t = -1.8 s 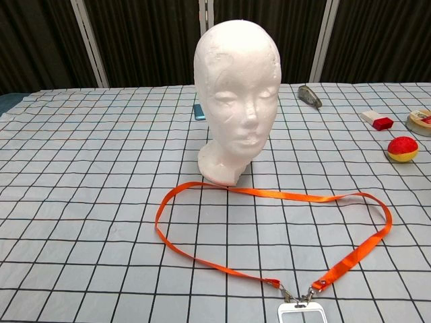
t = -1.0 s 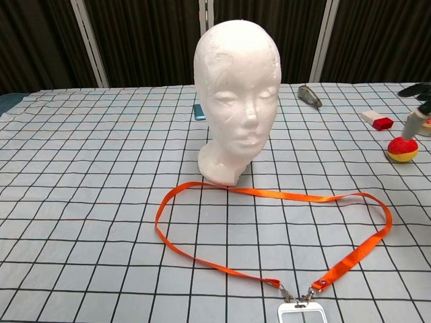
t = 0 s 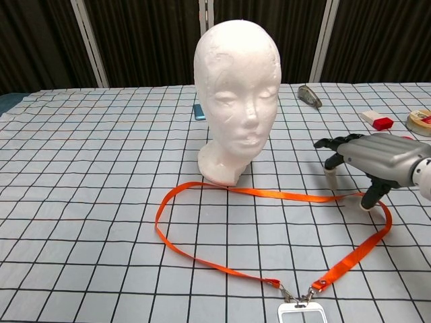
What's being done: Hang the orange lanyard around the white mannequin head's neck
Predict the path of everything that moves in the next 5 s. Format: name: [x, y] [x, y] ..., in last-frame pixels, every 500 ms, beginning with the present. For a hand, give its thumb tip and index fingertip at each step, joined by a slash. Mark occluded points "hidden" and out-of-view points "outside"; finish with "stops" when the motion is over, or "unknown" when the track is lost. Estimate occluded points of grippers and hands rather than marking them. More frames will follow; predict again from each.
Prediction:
left robot hand: outside outside outside [21, 145]/[32, 107] [118, 174]/[135, 149] [162, 189]/[175, 171] [184, 194]/[193, 180] [183, 191]/[192, 177] [181, 192]/[189, 180] [181, 191]/[184, 186] [181, 192]/[183, 188]
right robot hand: [343, 201]/[333, 190] [349, 199]/[343, 191] [354, 195]/[352, 191] [355, 188]/[354, 185] [357, 182]/[355, 179] [359, 181]/[358, 178] [362, 181]/[360, 179] [364, 183]/[362, 180] stops

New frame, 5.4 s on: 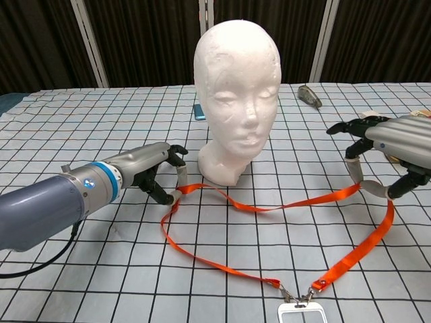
orange lanyard with badge holder: [279, 245] [273, 240] [258, 219] [241, 178] [242, 138] [243, 100] [240, 93] [236, 99] [236, 118] [237, 165] [237, 165]
left robot hand: [181, 192]/[183, 187] [152, 183]/[156, 178] [126, 138]/[131, 132] [120, 78]/[124, 72] [132, 47]/[135, 41] [145, 17]/[148, 11] [143, 14]/[145, 8] [147, 35]/[150, 29] [152, 53]/[155, 38] [147, 65]/[147, 13] [91, 91]/[107, 26]
right robot hand: [360, 184]/[358, 182] [361, 177]/[358, 175] [354, 139]/[350, 136] [345, 76]/[341, 73] [343, 25]/[340, 22] [336, 1]/[333, 0] [329, 0]/[326, 0] [312, 1]/[308, 0] [302, 11]/[300, 0] [316, 25]/[314, 0] [358, 7]/[357, 0]

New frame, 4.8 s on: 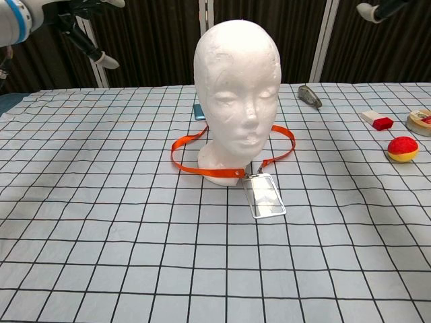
orange lanyard with badge holder: [237, 165] [237, 165] [237, 165] [237, 165] [237, 165] [238, 165] [240, 169] [239, 175] [239, 175] [239, 175] [238, 180]
left robot hand: [119, 66]/[124, 5] [49, 129]/[81, 56] [63, 185]/[114, 135] [148, 196]/[204, 186] [211, 195]/[256, 190] [243, 213]/[281, 210] [251, 233]/[290, 230] [248, 251]/[293, 251] [244, 242]/[291, 241] [260, 230]/[304, 227] [258, 250]/[301, 251]

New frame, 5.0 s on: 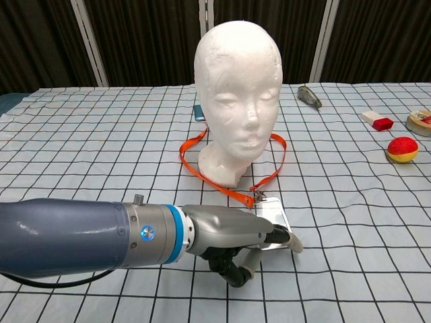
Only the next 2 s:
orange lanyard with badge holder: [238, 180] [240, 196] [239, 203] stops
left robot hand: [258, 250]/[301, 251] [246, 283]/[295, 289] [236, 279]/[290, 285] [153, 211]/[207, 211] [27, 149]/[72, 116]

